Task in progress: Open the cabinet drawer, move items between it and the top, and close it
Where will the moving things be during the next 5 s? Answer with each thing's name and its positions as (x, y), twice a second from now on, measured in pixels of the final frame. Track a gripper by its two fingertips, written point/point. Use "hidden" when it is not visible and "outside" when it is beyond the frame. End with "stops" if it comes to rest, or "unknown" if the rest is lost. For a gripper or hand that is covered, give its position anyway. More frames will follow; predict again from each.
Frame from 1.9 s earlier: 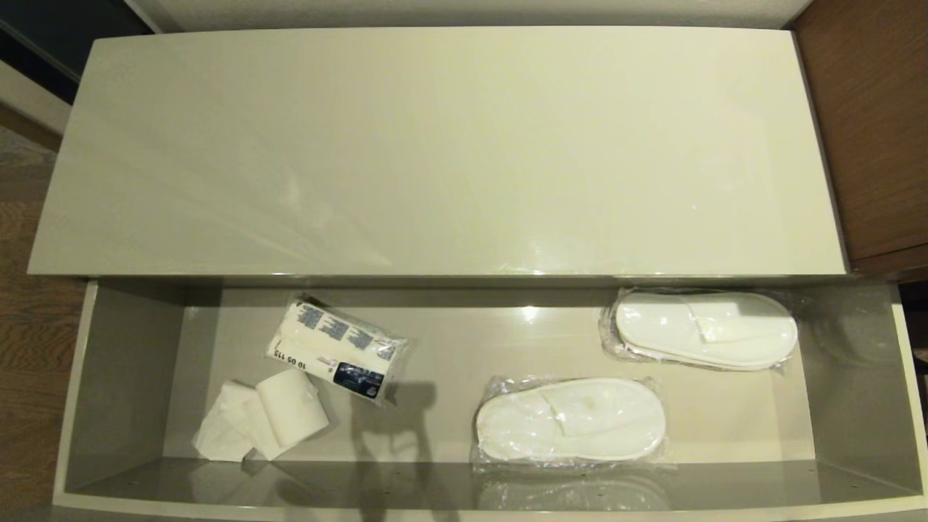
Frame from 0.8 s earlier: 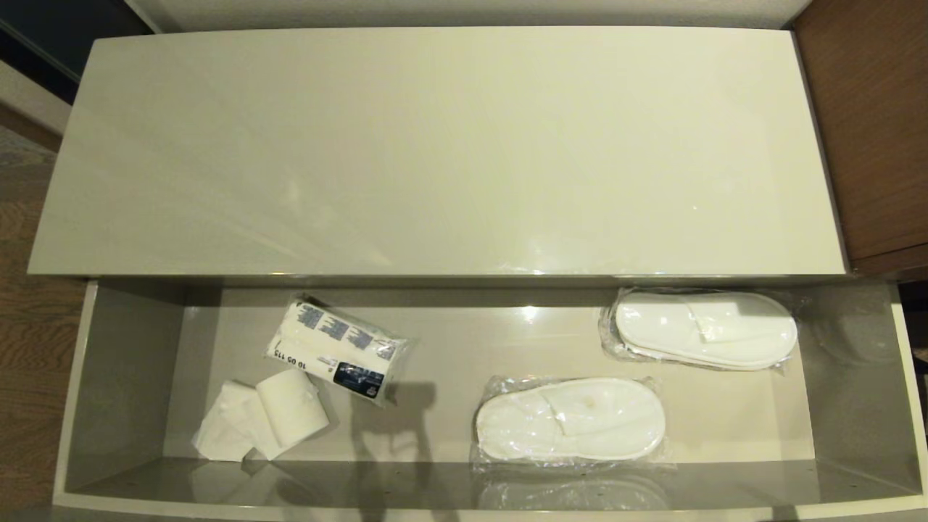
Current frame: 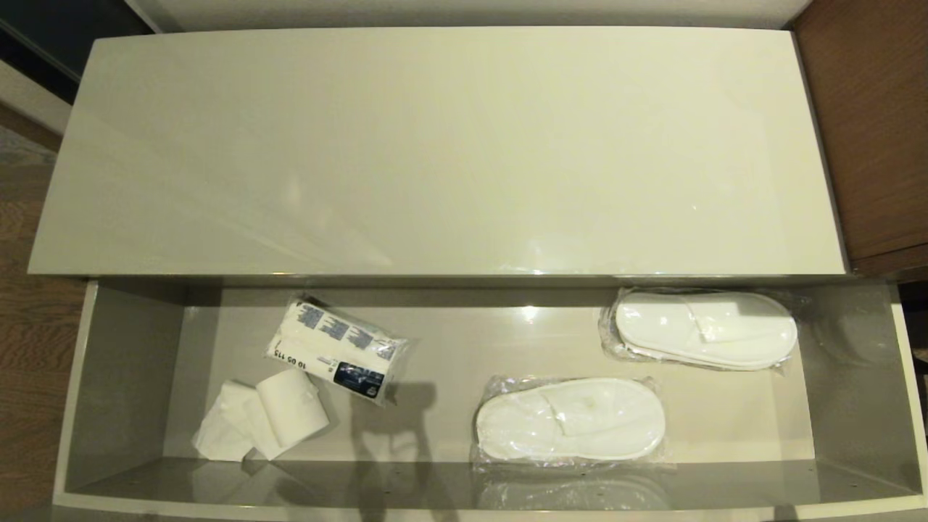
robot gripper: outside outside (90, 486)/(90, 494) (140, 451)/(141, 459) (170, 413)/(172, 421) (185, 401)/(186, 410) (200, 394)/(197, 407) (220, 389)/(202, 417) (246, 379)/(200, 430) (252, 373)/(198, 432) (247, 363)/(192, 425)

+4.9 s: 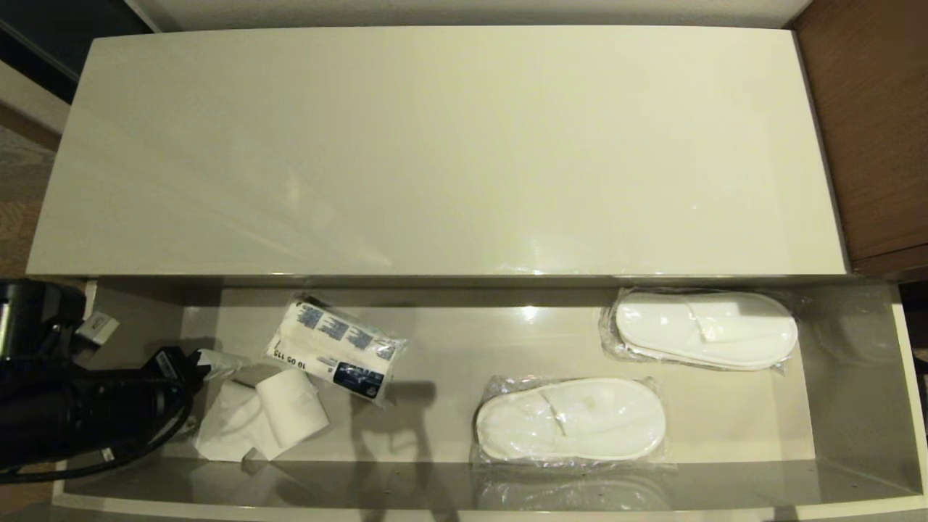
robot gripper: (246, 362)/(191, 425) (251, 365)/(195, 428) (256, 367)/(199, 431) (260, 368)/(203, 431) (261, 368)/(206, 429) (264, 371)/(211, 430) (268, 381)/(218, 437) (271, 392)/(225, 446) (279, 394)/(236, 449) (295, 401)/(252, 455) (306, 406)/(259, 458)

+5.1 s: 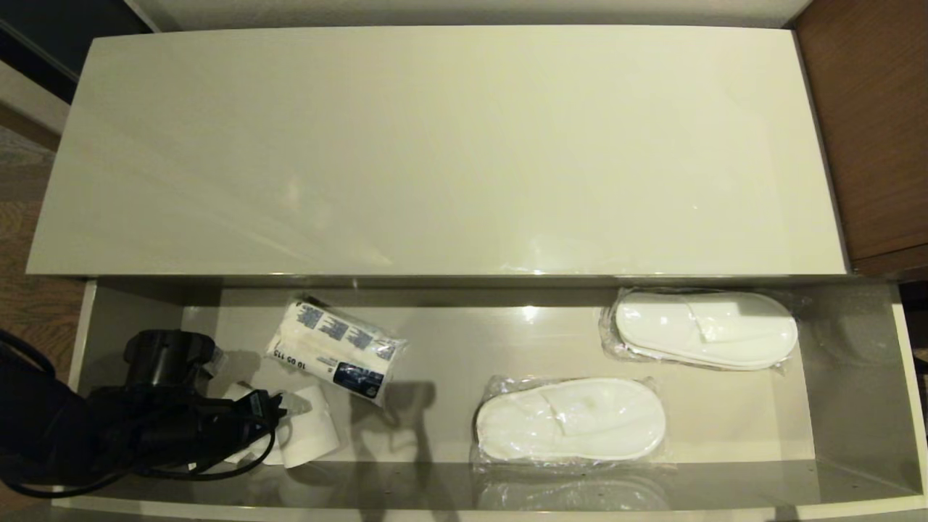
robot gripper: (307, 406)/(260, 458) (313, 411)/(265, 462) (315, 406)/(268, 457) (317, 400)/(271, 452) (318, 395)/(274, 445) (313, 392)/(280, 432) (309, 388)/(285, 420) (306, 388)/(290, 409) (304, 389)/(291, 408) (303, 391)/(291, 408) (281, 369)/(274, 383)

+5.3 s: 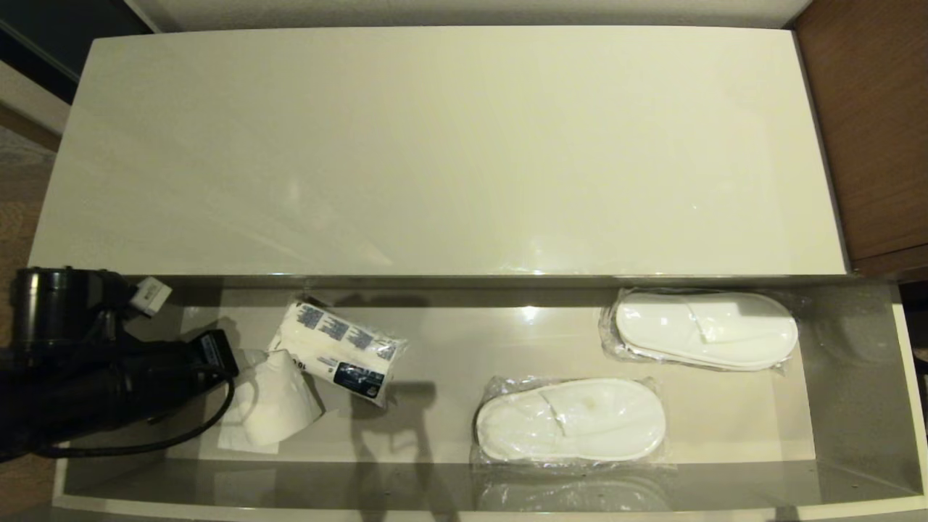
white toilet paper roll: (276, 402) (236, 404) (219, 374) (210, 300) (231, 186) (249, 86) (257, 49) (243, 49) (234, 106) (246, 213) (242, 309)
robot gripper: (267, 354)/(262, 367) (218, 352)/(215, 365) (184, 317)/(183, 329) (165, 238)/(163, 249) (178, 107)/(176, 117) (188, 1)/(186, 12) outside outside outside (238, 163)/(231, 184) (255, 158)/(238, 199)

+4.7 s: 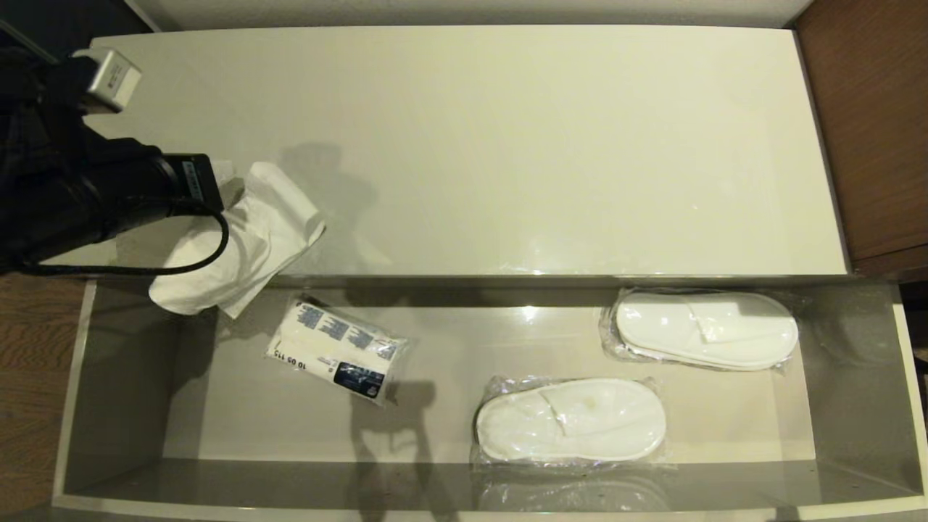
white toilet paper roll: (229, 252) (252, 353) (239, 355) stops
robot gripper: (248, 167)/(232, 207) (259, 151)/(241, 193) (244, 161)/(225, 202) (244, 266)/(227, 297) (244, 372)/(230, 393) (257, 413)/(255, 427) (278, 365)/(289, 380) (264, 346)/(264, 363) (252, 328)/(245, 348) (263, 323)/(252, 344) (270, 316)/(257, 339)

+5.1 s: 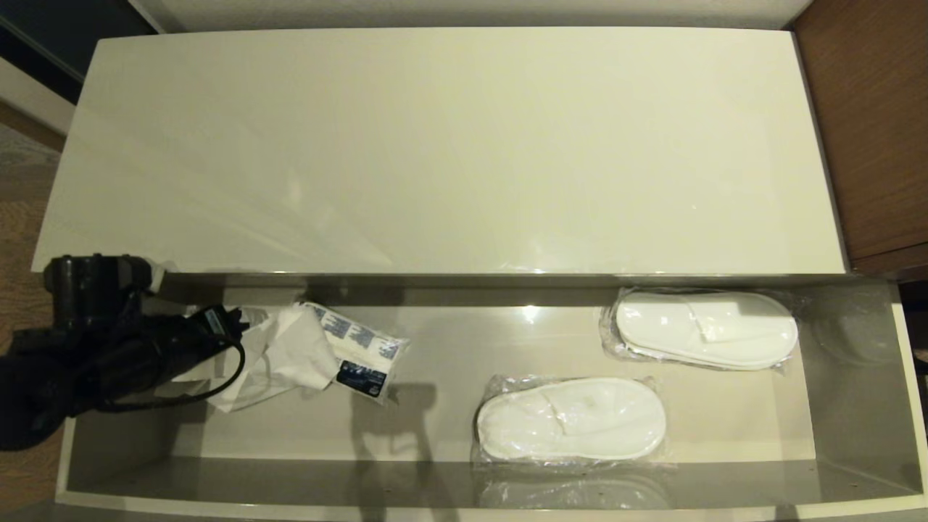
white and blue plastic packet: (336, 349) (336, 349) (336, 349) (336, 349) (336, 349) (336, 349) (336, 349) (341, 349) (347, 348) (351, 344) (355, 342)
robot gripper: (268, 313)/(255, 336) (265, 314)/(253, 337) (279, 333)/(266, 355) (299, 352)/(283, 374) (314, 360)/(296, 383) (326, 360)/(307, 383) (334, 351)/(314, 375) (356, 338)/(340, 369) (370, 341)/(355, 375) (381, 346)/(361, 377) (388, 348)/(365, 378)

